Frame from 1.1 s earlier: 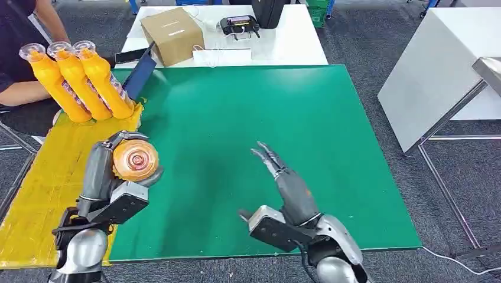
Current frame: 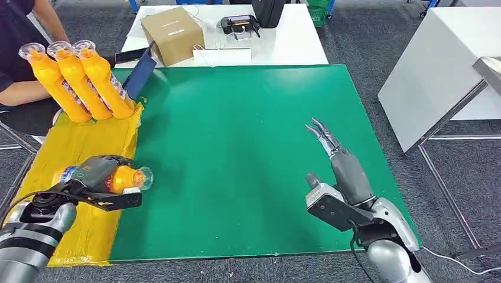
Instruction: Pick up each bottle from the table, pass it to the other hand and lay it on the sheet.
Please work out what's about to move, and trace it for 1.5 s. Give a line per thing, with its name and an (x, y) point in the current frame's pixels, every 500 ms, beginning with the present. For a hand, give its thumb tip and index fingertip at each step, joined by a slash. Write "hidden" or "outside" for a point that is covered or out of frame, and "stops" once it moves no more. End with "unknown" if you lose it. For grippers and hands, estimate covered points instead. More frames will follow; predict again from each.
orange juice bottle: (102, 179) (119, 181) (130, 186) (132, 188)
left robot hand: (130, 190)/(134, 163) (131, 189)/(135, 152) (132, 191)/(139, 147) (115, 168)/(131, 111)
right robot hand: (308, 175)/(305, 125) (309, 170)/(305, 121) (304, 168)/(301, 122) (291, 171)/(289, 125)

